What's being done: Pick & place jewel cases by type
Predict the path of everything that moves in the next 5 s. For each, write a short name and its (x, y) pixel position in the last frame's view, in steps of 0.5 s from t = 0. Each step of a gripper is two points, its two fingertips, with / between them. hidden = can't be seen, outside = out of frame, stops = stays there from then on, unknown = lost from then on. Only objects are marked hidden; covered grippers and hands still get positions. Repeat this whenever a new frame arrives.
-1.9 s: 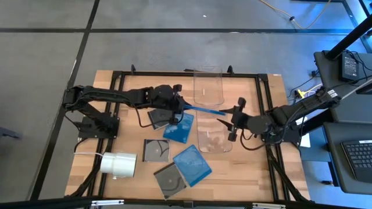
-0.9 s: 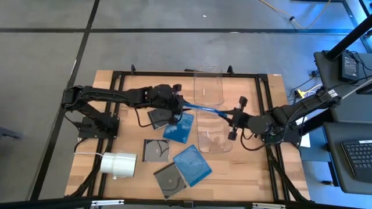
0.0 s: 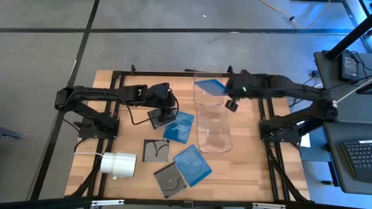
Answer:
blue disc case: (212, 88) (212, 88) (211, 93) (207, 93) stops
robot's left gripper: (177, 100)/(176, 108) (177, 101)/(177, 108) (177, 103)/(177, 110) (177, 103)/(177, 110) (177, 104)/(176, 111) (176, 106)/(176, 113) (166, 110)/(167, 116) (156, 109)/(156, 115) (151, 113)/(150, 119) stops
robot's right gripper: (225, 91)/(226, 89) (221, 87)/(221, 85) (215, 90)/(215, 88) (211, 88)/(212, 82) (206, 84)/(206, 77) (202, 84)/(204, 77) (191, 89)/(193, 83) (183, 93)/(185, 87) (177, 101)/(179, 96) stops

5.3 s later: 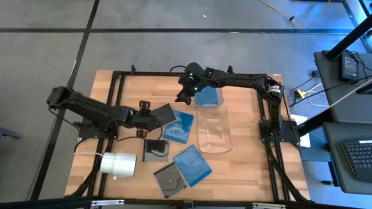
robot's left gripper: (152, 114)/(152, 120) (155, 119)/(152, 124) (155, 125)/(153, 130) (154, 123)/(153, 128) (154, 123)/(153, 128) (154, 123)/(153, 127) (154, 123)/(153, 127) (154, 123)/(153, 127) (155, 121)/(154, 126) (156, 122)/(155, 124) (157, 122)/(156, 124)
robot's right gripper: (175, 102)/(177, 97) (175, 102)/(177, 97) (175, 102)/(177, 98) (173, 102)/(174, 98) (171, 106)/(172, 101) (172, 113)/(173, 106) (172, 119)/(172, 112) stops

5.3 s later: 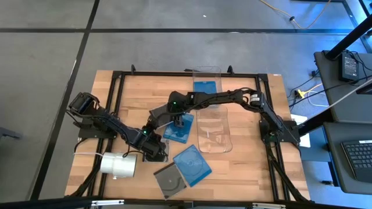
black jewel case: (164, 116) (165, 115) (166, 115) (167, 114) (168, 112) (173, 108) (190, 113) (207, 121) (219, 128) (216, 124) (212, 126)
robot's left gripper: (158, 122)/(157, 124) (157, 122)/(157, 123) (158, 123)/(157, 124) (159, 121)/(159, 122) (160, 119)/(160, 120) (162, 114)/(162, 115) (178, 119)/(178, 120) (194, 125)/(194, 125) (205, 131)/(205, 132) (204, 129)/(204, 129) (201, 128)/(201, 129)
robot's right gripper: (170, 120)/(170, 113) (172, 109)/(173, 102) (171, 91)/(173, 82) (181, 82)/(184, 73) (204, 74)/(209, 65) (212, 81)/(217, 73) (217, 94)/(220, 86) (222, 98)/(226, 91) stops

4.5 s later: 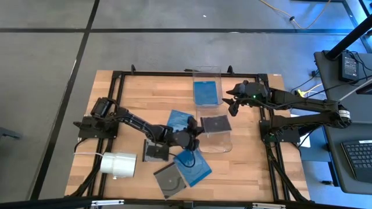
black jewel case: (216, 124) (212, 126) (212, 127) (211, 128) stops
blue disc case: (178, 127) (178, 127) (178, 127) (178, 127) (178, 127) (178, 127) (179, 126) (179, 124) (180, 121) (180, 116) (177, 113)
robot's left gripper: (204, 129)/(204, 129) (201, 128)/(201, 129) (202, 127)/(201, 130) (202, 125)/(201, 130) (197, 118)/(195, 123) (182, 130)/(180, 136) (179, 134)/(177, 139) (170, 125)/(170, 128) (171, 120)/(171, 122) (169, 113)/(170, 114) (165, 111)/(165, 112)
robot's right gripper: (222, 99)/(226, 93) (222, 99)/(226, 93) (222, 99)/(226, 93) (222, 99)/(226, 93) (222, 99)/(226, 93) (222, 99)/(226, 93) (221, 99)/(225, 92) (215, 99)/(219, 92) (208, 102)/(210, 94) (192, 103)/(192, 95) (182, 107)/(182, 99)

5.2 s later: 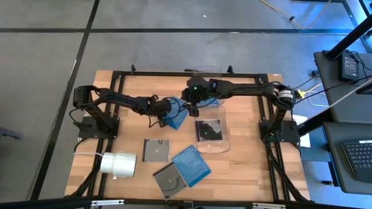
blue disc case: (176, 113) (174, 117) (170, 117) (168, 116) (169, 118) (170, 117) stops
robot's left gripper: (163, 113)/(163, 114) (162, 119)/(162, 120) (157, 120)/(158, 121) (157, 119)/(157, 119) (162, 123)/(162, 124) (153, 120)/(153, 121) (156, 120)/(156, 122) (162, 117)/(160, 123) stops
robot's right gripper: (181, 107)/(181, 99) (180, 111)/(180, 103) (178, 121)/(176, 113) (173, 124)/(172, 116) (175, 126)/(175, 118) (178, 123)/(178, 116) (178, 123)/(178, 116) (178, 124)/(178, 116) (178, 124)/(177, 117) (177, 107)/(179, 100) (182, 105)/(184, 98)

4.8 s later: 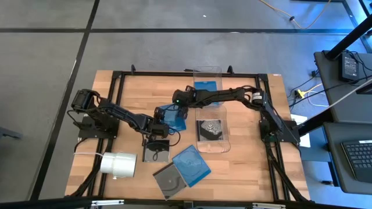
blue disc case: (173, 118) (173, 119) (175, 123) (176, 123) (172, 123) (172, 118) (176, 111) (179, 96) (180, 78) (181, 80) (184, 84)
robot's left gripper: (163, 118)/(160, 125) (163, 119)/(161, 125) (169, 119)/(166, 124) (168, 118)/(166, 121) (167, 117)/(166, 118) (166, 112)/(166, 112) (171, 108)/(171, 108) (172, 99)/(172, 99) (175, 81)/(175, 81) (180, 86)/(180, 86) (183, 92)/(183, 92)
robot's right gripper: (180, 106)/(182, 99) (180, 108)/(182, 102) (179, 112)/(180, 105) (179, 111)/(181, 104) (179, 103)/(180, 95) (188, 76)/(192, 68) (204, 80)/(208, 73) (209, 78)/(212, 71) (210, 75)/(214, 68) (203, 84)/(203, 76) (199, 85)/(199, 77)

